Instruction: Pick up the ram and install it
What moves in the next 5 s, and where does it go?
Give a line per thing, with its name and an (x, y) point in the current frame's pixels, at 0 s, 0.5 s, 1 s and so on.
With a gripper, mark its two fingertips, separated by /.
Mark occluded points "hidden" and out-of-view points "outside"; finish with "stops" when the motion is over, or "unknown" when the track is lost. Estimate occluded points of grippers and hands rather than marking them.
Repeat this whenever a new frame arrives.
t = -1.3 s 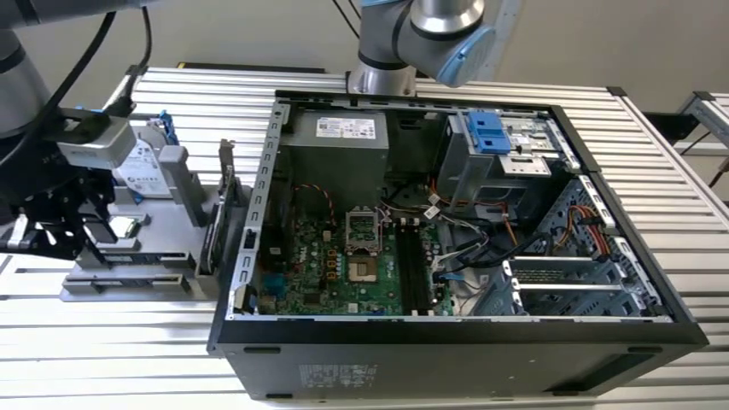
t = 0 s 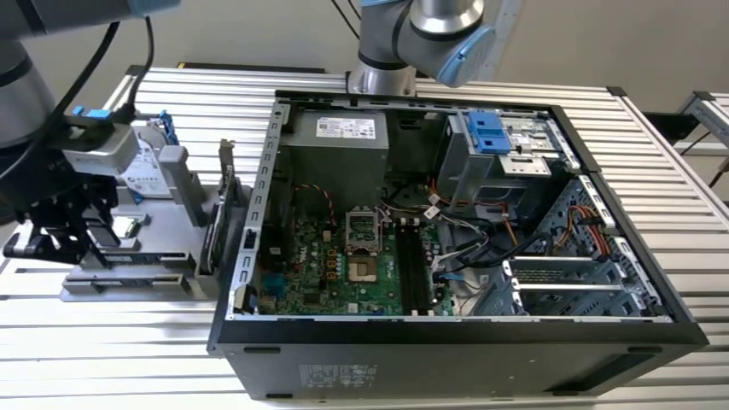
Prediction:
gripper: (75, 284)/(115, 222) (77, 286)/(116, 224) (78, 287)/(117, 225) (80, 289)/(118, 227) (81, 290)/(119, 228) (82, 291)/(120, 230) (84, 293)/(121, 231) (85, 294)/(122, 233) stops

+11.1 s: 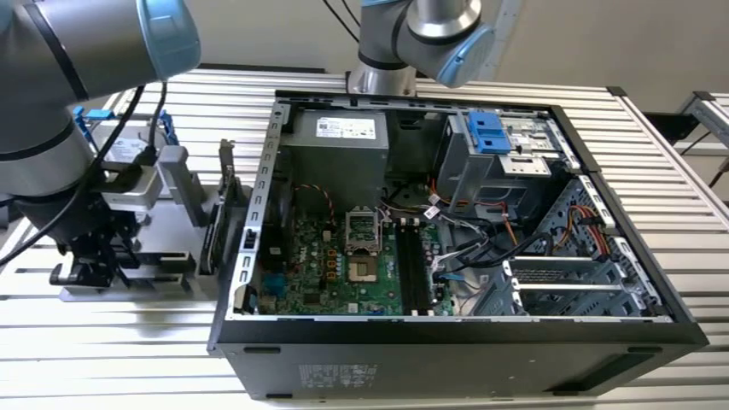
gripper: (104, 305)/(133, 246) (105, 307)/(132, 249) (105, 309)/(132, 250) (106, 310)/(132, 251) (107, 311)/(133, 252) (108, 311)/(133, 252) (124, 289)/(127, 282) stops

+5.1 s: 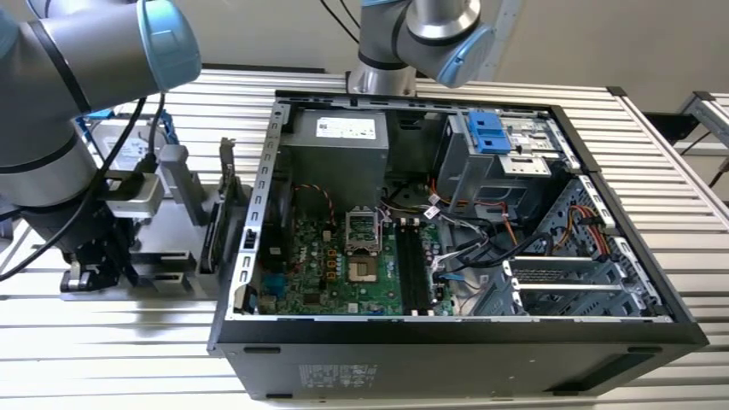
RAM stick: (124, 280) (123, 280) (122, 278) (119, 275) (117, 273) (115, 270) (113, 267) (112, 264) (110, 263) stops
gripper: (124, 289)/(127, 282) (124, 288)/(126, 282) (122, 286)/(124, 280) (120, 283)/(122, 277) (117, 281)/(120, 274) (115, 278)/(118, 272) (113, 275)/(116, 269) (110, 272)/(113, 266) (109, 271)/(112, 265) (108, 269)/(111, 263) (106, 267)/(109, 260)

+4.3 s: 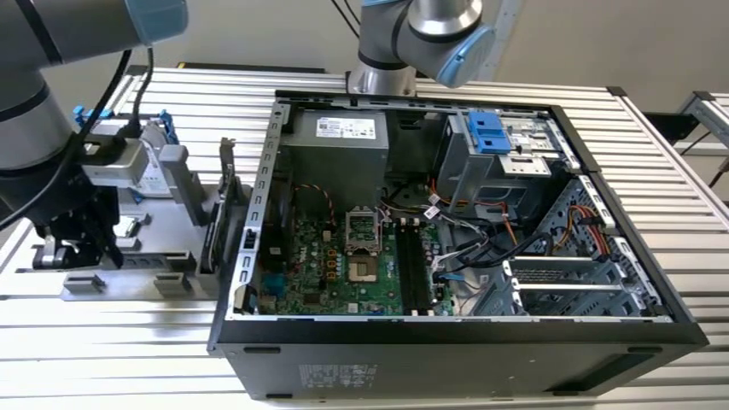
RAM stick: (109, 262) (108, 260) (107, 258) (105, 256) (104, 255) (102, 253) (101, 250) (99, 248) (97, 245) (94, 241) (91, 238)
gripper: (108, 270)/(111, 264) (106, 268)/(109, 261) (104, 265)/(107, 259) (103, 263)/(106, 257) (101, 262)/(105, 255) (100, 260)/(103, 253) (98, 257)/(101, 251) (95, 255)/(99, 248) (93, 252)/(96, 245) (90, 249)/(94, 242) (88, 245)/(91, 239)

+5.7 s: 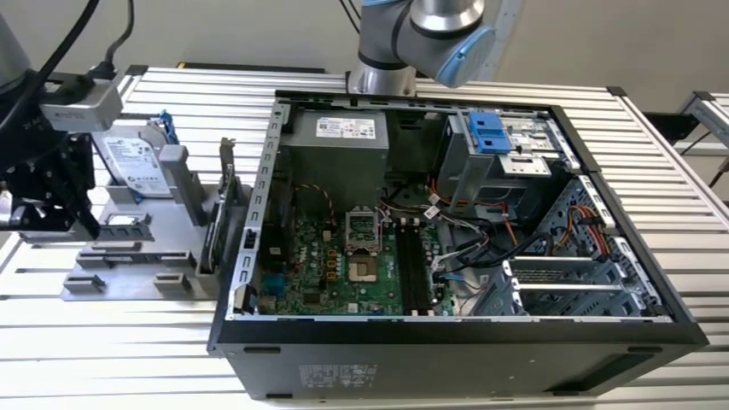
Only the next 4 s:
RAM stick: (88, 233) (85, 231) (82, 228) (80, 224) (77, 222) (74, 218) (71, 215) (68, 212) (66, 209)
gripper: (84, 241)/(88, 234) (81, 237)/(85, 231) (78, 234)/(82, 227) (76, 231)/(80, 224) (73, 228)/(77, 221) (70, 225)/(75, 218) (68, 222)/(72, 215) (65, 219)/(69, 212) (62, 216)/(67, 209)

